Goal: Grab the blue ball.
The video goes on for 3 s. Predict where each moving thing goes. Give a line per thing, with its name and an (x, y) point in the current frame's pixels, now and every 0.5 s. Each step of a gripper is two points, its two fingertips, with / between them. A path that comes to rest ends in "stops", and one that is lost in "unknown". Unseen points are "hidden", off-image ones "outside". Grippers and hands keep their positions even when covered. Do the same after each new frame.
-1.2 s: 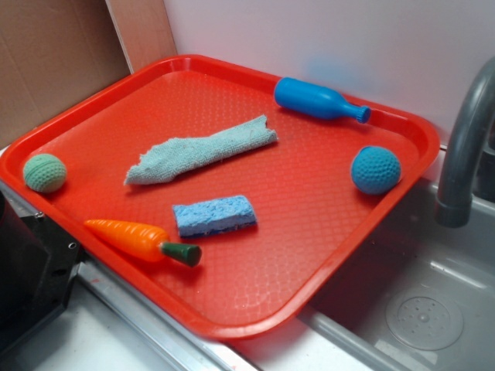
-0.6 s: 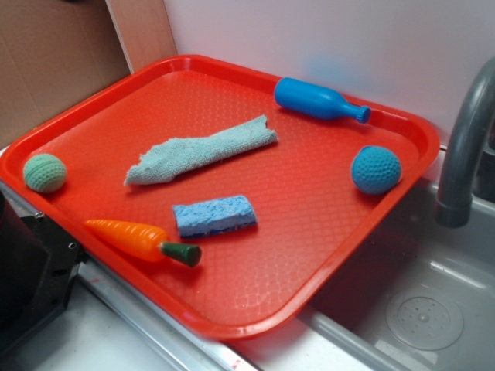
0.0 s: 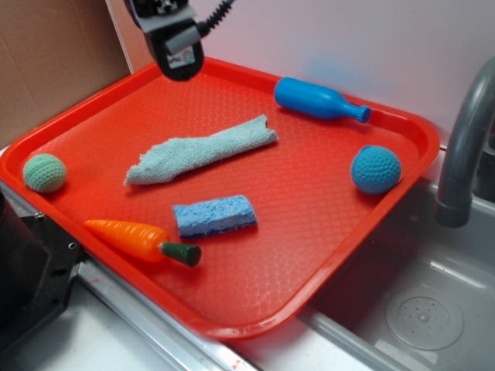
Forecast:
blue crocheted ball: (376, 170) (376, 170) (376, 170) (375, 170) (343, 145) (247, 75) (147, 19)
robot's right gripper: (170, 31)/(194, 65) (332, 87)/(333, 128) (396, 124)/(376, 167) (388, 164)/(365, 203) (369, 171)/(356, 202) (247, 72)/(253, 98) (101, 32)/(124, 47)

